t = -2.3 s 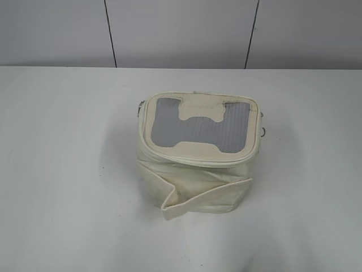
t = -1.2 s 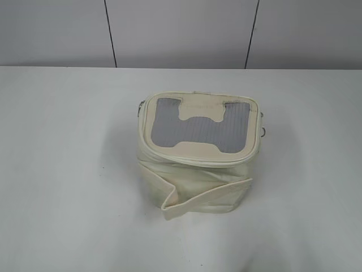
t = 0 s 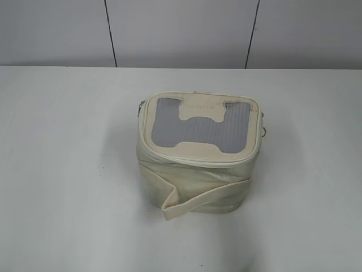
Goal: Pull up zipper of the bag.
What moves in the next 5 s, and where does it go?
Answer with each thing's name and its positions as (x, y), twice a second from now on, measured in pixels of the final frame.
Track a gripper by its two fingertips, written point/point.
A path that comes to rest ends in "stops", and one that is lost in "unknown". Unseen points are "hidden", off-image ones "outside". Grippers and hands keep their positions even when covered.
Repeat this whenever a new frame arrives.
metal ring zipper pull: (140, 108) (140, 108) (140, 108) (140, 108) (140, 109) (139, 109) (135, 113) (132, 114) (131, 113) stops
robot's left gripper: outside outside/(8, 100) (59, 91)/(71, 94) (99, 113)/(110, 119) (100, 109)/(112, 116) (97, 101)/(112, 109) (95, 97)/(111, 104) (98, 101)/(113, 107) (97, 99)/(113, 106) (96, 93)/(111, 103) (112, 117)/(126, 129)
robot's right gripper: outside outside (273, 47)/(286, 39) (188, 60)/(198, 50) (172, 91)/(181, 81) (169, 97)/(179, 88) (168, 100)/(178, 91) (174, 111)/(183, 101) (171, 104)/(172, 103) (169, 102)/(171, 101) (169, 101)/(171, 100)

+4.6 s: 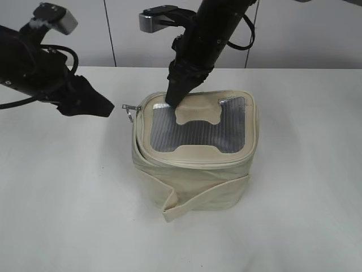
metal ring zipper pull: (130, 112) (130, 112) (130, 111) (130, 106) (126, 108) (124, 120) (122, 111) (126, 112) (127, 110) (128, 108) (129, 106)
robot's left gripper: (96, 98)/(110, 109) (114, 116)/(128, 128) (117, 112)/(134, 120) (126, 116)/(132, 118) (121, 123)/(121, 123) (116, 140)/(116, 140) (116, 130)/(116, 130) (117, 126)/(118, 127) (109, 113)/(120, 122) (116, 108)/(127, 119) (128, 114)/(128, 114)

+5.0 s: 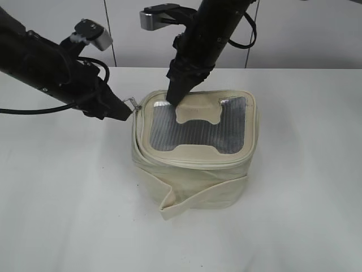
metal ring zipper pull: (130, 105) (126, 122) (122, 138) (124, 157) (141, 177) (177, 177) (212, 177) (230, 178) (226, 180) stops
robot's left gripper: (128, 115)/(128, 115) (118, 134)/(118, 134) (113, 151)/(113, 151) (114, 169)/(115, 169) (131, 190)/(131, 190) (177, 196)/(178, 196) (222, 173)/(222, 173) (253, 182)/(253, 183) (249, 202)/(255, 208) (200, 161)/(220, 182) (136, 96)/(154, 107)
robot's right gripper: (171, 100)/(172, 99) (172, 100)/(173, 100) (172, 100)/(173, 99) (173, 100)/(174, 100) (171, 101)/(173, 100) (170, 101)/(171, 100) (169, 101)/(170, 100) (169, 101)/(170, 100) (167, 101)/(170, 99) (155, 94)/(172, 88) (202, 64)/(220, 62)

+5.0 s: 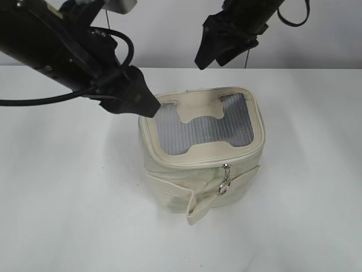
cream bag with mesh lid: (201, 150) (201, 150) (201, 150) (202, 150) (202, 150) (202, 151) (199, 152) (195, 155) (194, 161) (193, 165) (193, 165)
metal ring zipper pull: (225, 182) (225, 182) (225, 181) (225, 181) (226, 181) (227, 179) (225, 180) (219, 190) (213, 203) (208, 213) (208, 212)
robot's left gripper: (137, 99)/(155, 110) (164, 74)/(180, 84) (189, 69)/(202, 79) (212, 73)/(225, 80) (219, 87)/(231, 93) (226, 95)/(230, 97) (221, 99)/(223, 100) (218, 101)/(220, 102) (218, 107)/(220, 107) (223, 114)/(224, 115) (222, 113)/(224, 114)
robot's right gripper: (198, 66)/(216, 64) (228, 63)/(248, 61) (258, 72)/(280, 70) (273, 90)/(295, 90) (278, 97)/(301, 96) (278, 97)/(301, 97) (279, 98)/(302, 97) (277, 97)/(300, 97) (287, 124)/(310, 124) (271, 138)/(290, 138) (259, 147)/(276, 145)

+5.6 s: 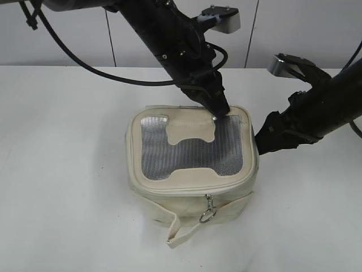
metal ring zipper pull: (208, 211) (208, 212) (208, 212) (207, 214) (204, 219) (204, 219) (204, 218) (203, 217) (205, 215) stops
metal ring zipper pull: hidden hidden hidden hidden hidden hidden hidden (260, 140) (263, 149) (268, 160) (274, 173)
robot's right gripper: (253, 151)/(268, 148) (248, 146)/(250, 146) (266, 152)/(266, 152) (270, 170)/(279, 168) (260, 154)/(278, 152) (249, 159)/(265, 155) (242, 150)/(243, 150) (249, 147)/(249, 147) (262, 160)/(262, 160) (264, 175)/(264, 175) (279, 188)/(279, 188)

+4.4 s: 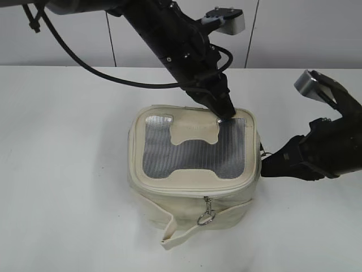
cream bag with mesh lid: (194, 167) (195, 167) (196, 169) (197, 168) (200, 166) (199, 165) (197, 164) (198, 163) stops
metal ring zipper pull: (206, 214) (207, 214) (206, 215) (211, 212) (220, 203) (216, 199) (209, 197) (214, 197) (219, 198) stops
metal ring zipper pull: (266, 158) (273, 168) (276, 185) (266, 197) (240, 199) (221, 198) (213, 197) (222, 197) (229, 197) stops
robot's left gripper: (229, 112)/(230, 113) (229, 112)/(231, 113) (231, 113)/(232, 114) (234, 115)/(235, 115) (231, 104)/(232, 105) (230, 104)/(231, 105) (229, 105)/(231, 106) (228, 103)/(230, 104) (222, 95)/(230, 99) (191, 71)/(202, 79) (120, 27)/(135, 36)
robot's right gripper: (264, 171)/(264, 171) (276, 182)/(277, 182) (282, 210)/(283, 210) (281, 215)/(282, 215) (239, 224)/(239, 224) (221, 217)/(221, 217) (204, 215)/(204, 215) (193, 225)/(220, 206) (252, 175)/(288, 163) (307, 128)/(346, 124) (357, 136)/outside

